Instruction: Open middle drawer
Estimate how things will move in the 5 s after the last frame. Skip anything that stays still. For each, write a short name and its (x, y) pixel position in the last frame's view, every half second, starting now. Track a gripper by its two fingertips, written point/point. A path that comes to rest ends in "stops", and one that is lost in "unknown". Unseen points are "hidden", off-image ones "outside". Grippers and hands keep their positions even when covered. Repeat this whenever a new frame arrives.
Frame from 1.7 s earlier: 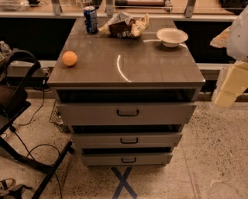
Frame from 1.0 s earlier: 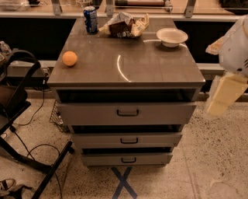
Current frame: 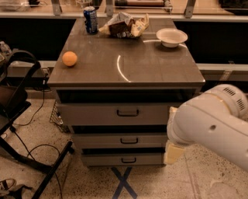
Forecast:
robot gripper: (171, 108)/(167, 163) (165, 116)/(162, 168) (159, 123)/(157, 174) (152, 129)/(151, 178) (142, 134)/(142, 181) (131, 139)/(133, 183) (127, 141)/(129, 183) (127, 140)/(128, 181) (128, 138)/(129, 178) (127, 137)/(129, 174) (125, 136)/(127, 169)

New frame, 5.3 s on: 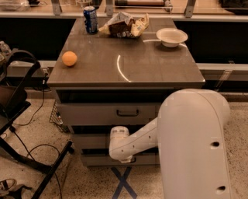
gray drawer with black handle: (127, 139) (127, 141) (127, 143) (127, 146) stops
robot gripper: (126, 141)/(127, 152) (126, 145)/(127, 153) (126, 149)/(127, 154) (129, 154)/(130, 158) (131, 157)/(132, 162) (133, 157)/(134, 161) (135, 155)/(136, 159) (152, 147)/(152, 151) (164, 141)/(165, 145) (165, 140)/(166, 144) (163, 141)/(164, 145)

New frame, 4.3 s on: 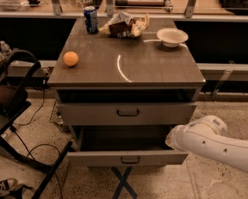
gray drawer with black handle: (127, 147) (127, 147) (127, 147) (127, 147) (127, 147) (128, 148) (128, 150) (128, 153) (128, 155) stops
robot gripper: (166, 140)/(167, 144) (164, 141)/(164, 145) (161, 141)/(162, 145) (160, 139)/(160, 143) (160, 137)/(161, 141) (160, 140)/(161, 144) (162, 148)/(163, 152) (163, 156)/(165, 160) (169, 163)/(170, 167) (173, 168)/(175, 172) (169, 162)/(171, 166)

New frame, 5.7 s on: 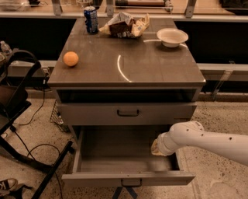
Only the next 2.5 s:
gray drawer with black handle: (128, 157) (128, 157) (128, 160) (128, 160) (128, 161) (129, 165)
robot gripper: (152, 150)/(153, 154) (155, 162)/(156, 166) (161, 171)/(163, 175) (161, 172)/(163, 176) (162, 173)/(163, 176) (160, 159)/(168, 187)

